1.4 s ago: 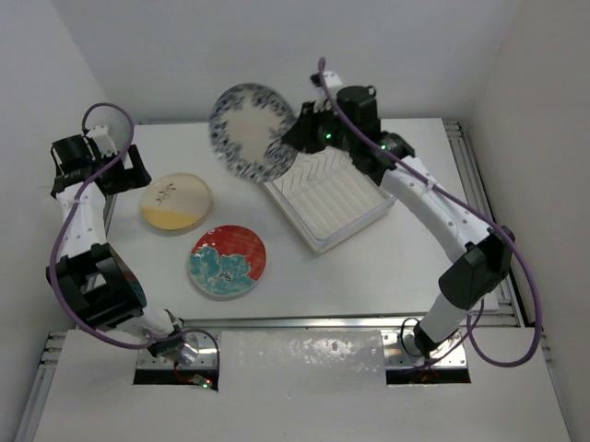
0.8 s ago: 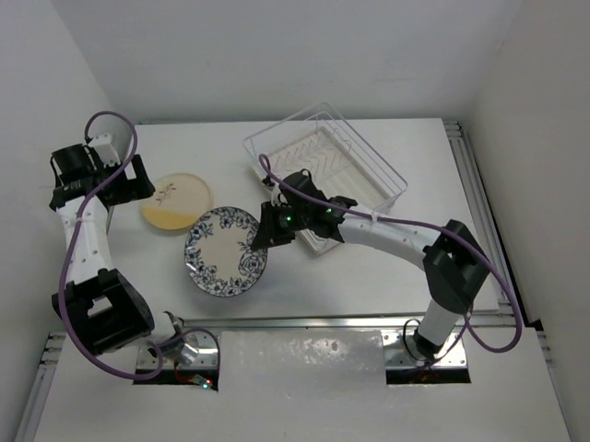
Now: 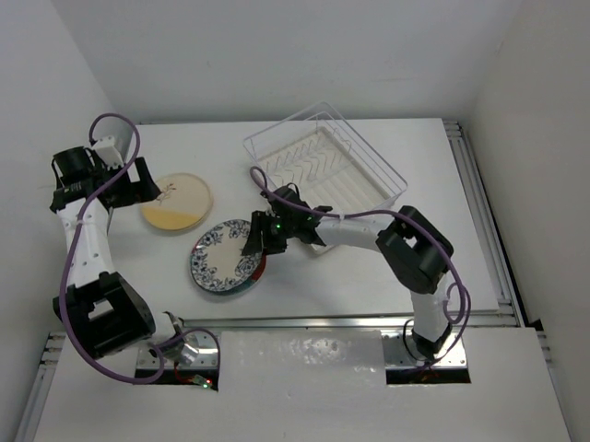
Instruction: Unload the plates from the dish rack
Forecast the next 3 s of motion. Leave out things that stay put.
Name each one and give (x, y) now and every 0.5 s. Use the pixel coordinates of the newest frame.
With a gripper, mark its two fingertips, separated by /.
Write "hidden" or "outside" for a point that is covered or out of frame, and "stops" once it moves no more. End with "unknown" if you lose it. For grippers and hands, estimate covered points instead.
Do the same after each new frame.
robot's left gripper: (126, 196)/(157, 191) (128, 197)/(159, 192) (129, 199)/(159, 195) (121, 196)/(153, 193) (87, 226)/(125, 218) (79, 222)/(118, 211) (71, 221)/(111, 208)
robot's right gripper: (245, 252)/(256, 253) (251, 255)/(270, 252) (252, 264)/(270, 258) (244, 249)/(270, 233) (400, 171)/(437, 178) (419, 176)/(456, 185) (418, 169)/(455, 177)

